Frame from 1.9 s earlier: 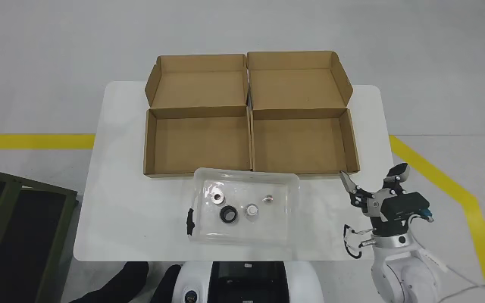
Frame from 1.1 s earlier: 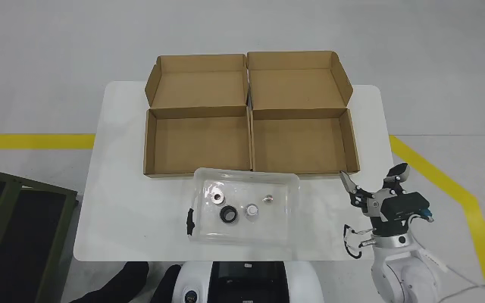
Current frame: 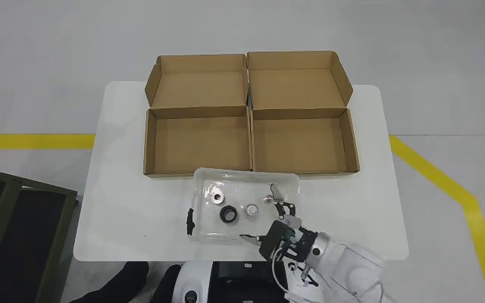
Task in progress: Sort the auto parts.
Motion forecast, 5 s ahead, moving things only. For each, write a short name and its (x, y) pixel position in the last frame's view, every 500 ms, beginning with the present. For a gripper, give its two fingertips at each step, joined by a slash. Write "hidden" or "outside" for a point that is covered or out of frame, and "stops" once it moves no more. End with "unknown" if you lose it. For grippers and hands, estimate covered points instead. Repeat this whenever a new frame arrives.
white spray bottle: (252, 211) (252, 211) (252, 211) (252, 211) (251, 210) (251, 198) (265, 174) (283, 158) (282, 156) (281, 154) (284, 146)
robot's right gripper: (240, 237)/(269, 185) (235, 239)/(258, 189) (239, 228)/(252, 196) (243, 215)/(249, 201) (243, 213)/(250, 198) (243, 205)/(250, 188) (255, 181)/(263, 162) (281, 164)/(289, 143) (281, 161)/(290, 140) (269, 161)/(279, 147) (277, 147)/(288, 136)

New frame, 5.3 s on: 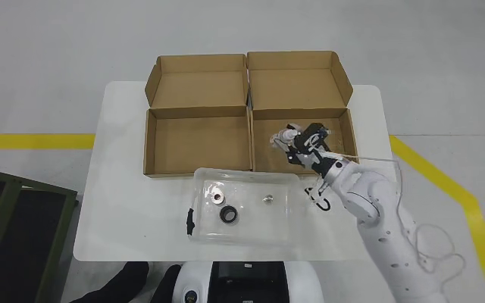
white spray bottle: (283, 139) (274, 141) stops
small silver-capped vial: (268, 200) (268, 200) (268, 200) hidden hidden hidden hidden hidden (268, 200) (258, 204) (242, 207)
robot's right gripper: (275, 139)/(286, 128) (266, 140)/(275, 131) (264, 143)/(276, 131) (259, 150)/(293, 116) (245, 203)/(269, 152) (250, 233)/(262, 181) (258, 224)/(270, 178) (261, 215)/(269, 183) (264, 207)/(267, 190) (256, 205)/(258, 198) (238, 208)/(241, 199)

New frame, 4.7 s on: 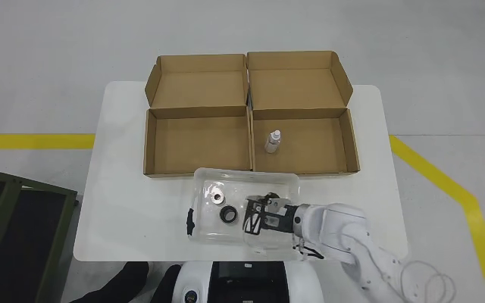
small silver-capped vial: (252, 207) (235, 207) (232, 193) (245, 169) (256, 164) (271, 159) (305, 158) (299, 146) (297, 147) hidden (296, 148)
robot's right gripper: (248, 208)/(249, 200) (232, 210)/(236, 201) (226, 202)/(230, 190) (255, 162)/(260, 149) (263, 158)/(268, 145) (270, 161)/(275, 153) (297, 156)/(303, 150) (293, 144)/(299, 139) (292, 145)/(297, 141) (287, 152)/(301, 138) (281, 159)/(313, 125)

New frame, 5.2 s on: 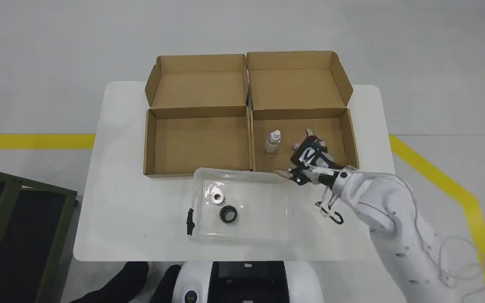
black metal sleeve: (228, 214) (228, 214) (228, 214) (228, 214) (227, 213) (227, 213) (224, 211) (226, 199) (233, 182) (242, 172) (246, 167)
robot's right gripper: (274, 173)/(305, 133) (250, 215)/(270, 163) (233, 232)/(245, 180) (229, 231)/(239, 182) (224, 231)/(232, 190) (221, 223)/(224, 202) (220, 221)/(224, 199) (220, 210)/(225, 186) (228, 191)/(235, 162) (239, 182)/(244, 148) (247, 182)/(253, 145)

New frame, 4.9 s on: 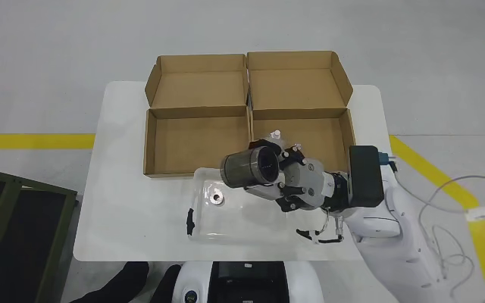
black metal sleeve: (249, 167) (235, 166) (215, 166) (211, 149) (197, 142) (199, 145) (202, 148) hidden hidden (205, 148) (205, 148)
robot's right gripper: (248, 183)/(253, 146) (230, 179)/(238, 147) (206, 177)/(216, 152) (201, 157)/(213, 138) (190, 150)/(201, 132) (192, 150)/(203, 134) (191, 151)/(201, 136) (192, 155)/(206, 134) (178, 163)/(202, 121) (184, 200)/(202, 146) (198, 225)/(211, 171)

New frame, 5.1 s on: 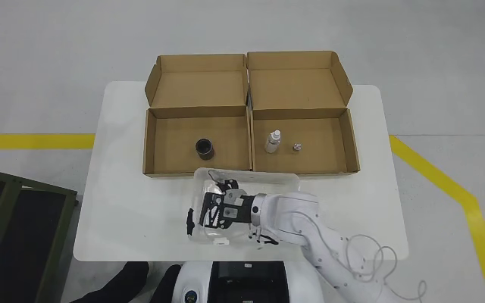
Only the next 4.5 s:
silver metal bushing: hidden hidden (217, 198) (216, 198) (210, 200) (206, 194) (214, 175) (225, 158) (225, 153) (226, 149)
robot's right gripper: (200, 226)/(211, 172) (207, 222)/(216, 179) (210, 213)/(218, 182) (209, 204)/(213, 190) (207, 205)/(211, 189) (196, 204)/(202, 186) (207, 179)/(215, 156) (232, 159)/(239, 135) (235, 153)/(243, 130) (215, 153)/(225, 136)

